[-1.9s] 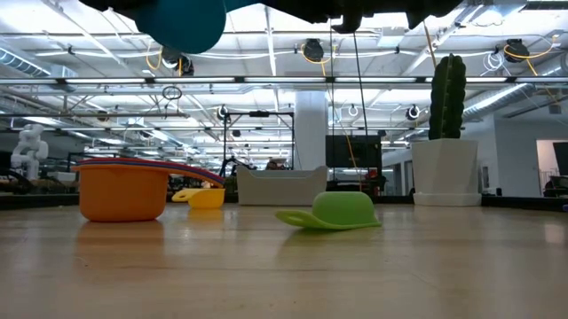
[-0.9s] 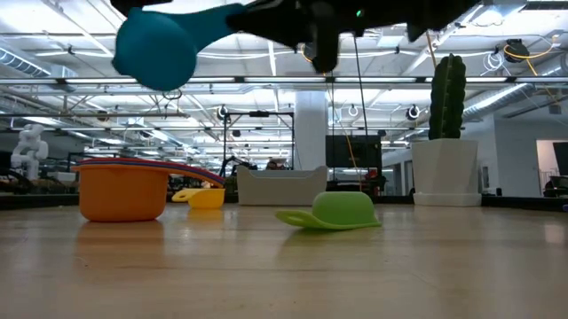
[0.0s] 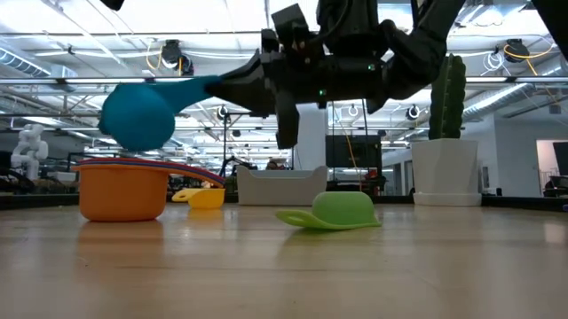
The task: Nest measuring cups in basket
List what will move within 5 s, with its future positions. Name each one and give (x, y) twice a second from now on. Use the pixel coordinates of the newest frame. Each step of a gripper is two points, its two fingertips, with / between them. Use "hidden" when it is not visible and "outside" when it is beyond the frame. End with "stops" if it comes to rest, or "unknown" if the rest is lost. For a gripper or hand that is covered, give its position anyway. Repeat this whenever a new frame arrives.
teal measuring cup: (149, 112) (147, 110) (138, 107) (139, 114) (139, 129) (139, 136) (138, 136) (138, 136) (135, 126) (123, 127) (111, 128)
orange measuring cup: (130, 191) (130, 191) (130, 191) (130, 191) (132, 191) (132, 191) (132, 191) (132, 191) (126, 191) (118, 191) (111, 191)
blue measuring cup: (133, 184) (133, 184) (133, 184) (133, 184) (134, 184) (135, 184) (135, 184) (135, 184) (129, 184) (121, 184) (113, 184)
red measuring cup: (135, 179) (135, 179) (135, 179) (135, 179) (136, 179) (137, 179) (137, 179) (137, 179) (130, 179) (123, 179) (115, 178)
robot's right gripper: (203, 88)/(203, 88) (202, 87)/(202, 87) (194, 83)/(194, 83) (195, 88)/(195, 88) (197, 94)/(197, 93) (200, 111)/(199, 104) (201, 96)/(201, 85) (171, 108)/(167, 94) (164, 89)/(164, 88) (156, 50)/(156, 50) (145, 99)/(145, 98)

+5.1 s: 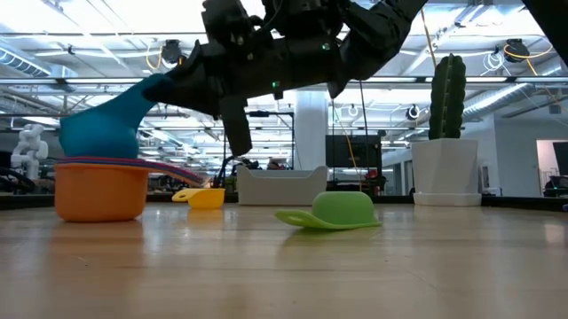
teal measuring cup: (108, 128) (113, 134) (114, 142) (113, 162) (113, 172) stops
robot's left gripper: outside outside outside outside outside (183, 7)/outside (206, 65)/(202, 55) (200, 129)/(205, 128) (182, 151)/(195, 150) (179, 192)/(195, 194) (226, 173)/(237, 168)
robot's right gripper: (145, 96)/(145, 95) (162, 115)/(161, 106) (187, 123)/(183, 113) (223, 104)/(219, 103) (233, 108)/(232, 107) (296, 96)/(296, 96) (327, 103)/(326, 104) (337, 123)/(340, 124) (340, 136)/(344, 139) (334, 121)/(337, 127) (324, 118)/(330, 119)

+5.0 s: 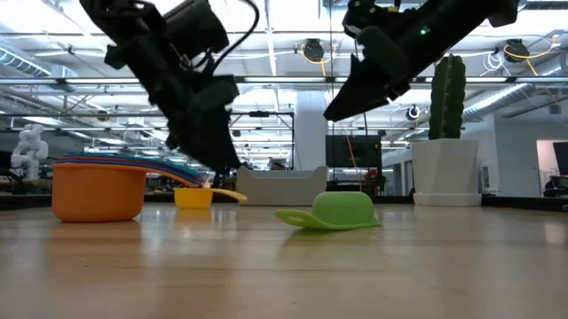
yellow measuring cup: (200, 197) (200, 197) (200, 197) (200, 197) (200, 197) (198, 196) (194, 196) (186, 195) (176, 181) (150, 138) (129, 121)
robot's left gripper: (226, 173)/(237, 168) (177, 150)/(187, 156) (179, 169)/(188, 173) (184, 177)/(192, 178) (185, 186)/(192, 187) (190, 185)/(196, 186) (192, 158)/(198, 157) (188, 153)/(193, 151) (189, 133)/(194, 129) (179, 115)/(183, 107) (180, 114)/(184, 106)
robot's right gripper: (324, 118)/(330, 119) (264, 150)/(272, 149) (233, 176)/(246, 172) (234, 190)/(244, 183) (229, 201)/(239, 196) (235, 207)/(239, 205) (234, 206)/(238, 204) (227, 208)/(231, 206) (228, 188)/(232, 187) (203, 153)/(207, 154) (184, 128)/(190, 131)

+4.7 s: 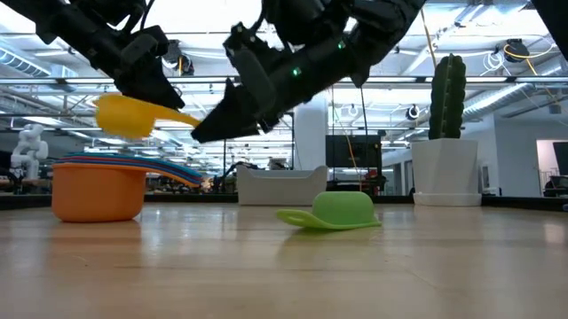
yellow measuring cup: (135, 116) (126, 125) (117, 139) (115, 167) stops
green measuring cup: (335, 212) (335, 212) (335, 212) (335, 212) (335, 212) (335, 212) (335, 212) (335, 212) (336, 210) (337, 200) (333, 163)
robot's left gripper: (179, 114)/(183, 106) (180, 113)/(184, 105) (180, 113)/(184, 105) (180, 113)/(184, 105) (187, 103)/(190, 93) (192, 90)/(192, 74) (193, 88)/(191, 68) (193, 84)/(193, 64) (197, 82)/(197, 65) (206, 77)/(207, 63) (218, 50)/(219, 37)
robot's right gripper: (191, 134)/(196, 136) (183, 135)/(190, 138) (182, 151)/(189, 154) (178, 148)/(189, 155) (220, 121)/(225, 126) (264, 119)/(264, 118) (290, 220)/(289, 198) (283, 225)/(288, 205) (291, 229)/(296, 212) (291, 212)/(292, 211) (285, 117)/(285, 117)

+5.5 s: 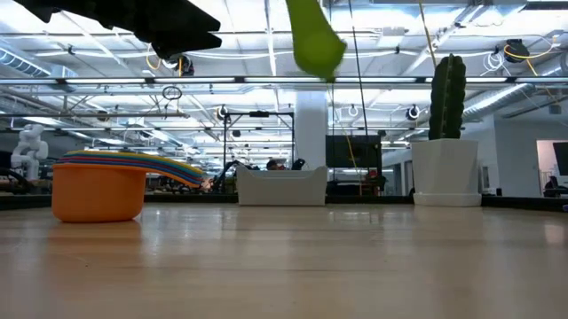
green measuring cup: (314, 37) (309, 18) (303, 2) (296, 0) (296, 0) (295, 1) (293, 4) (290, 7) (262, 4) (208, 4) (155, 13)
robot's left gripper: (221, 41)/(219, 26) (243, 41)/(245, 29) (247, 32)/(253, 14) (271, 15)/outside (275, 23)/outside (278, 26)/(289, 1) (280, 30)/(290, 11) (290, 21)/(291, 20) (282, 17)/(282, 16) (213, 22)/(213, 22) (166, 50)/(166, 49)
robot's right gripper: outside outside outside outside outside outside outside outside outside (319, 1)/(324, 13) (325, 8)/(328, 22)

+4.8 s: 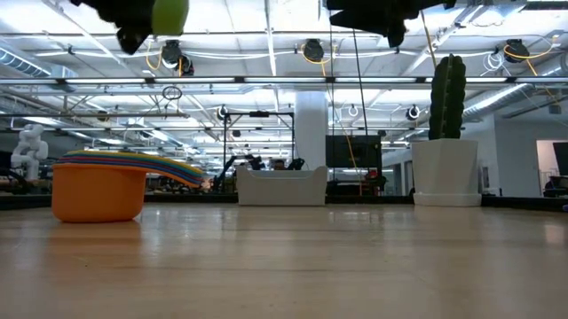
green measuring cup: (169, 8) (134, 21) (124, 74) (117, 124) (122, 137) (118, 162) stops
robot's left gripper: (183, 31)/(182, 30) (148, 51)/(148, 50) (117, 106)/(117, 106) (113, 141)/(113, 141) (113, 147)/(113, 146) (114, 148)/(114, 146) (188, 101)/(188, 99) (210, 49)/(204, 40) (222, 30)/(202, 1) (243, 62)/(228, 40) (253, 64)/(241, 46)
robot's right gripper: (325, 8)/(328, 22) (325, 6)/(327, 21) outside/(331, 11) outside outside outside outside/(350, 15) (372, 34)/(369, 58) (540, 46)/(520, 87) outside outside/(562, 224)

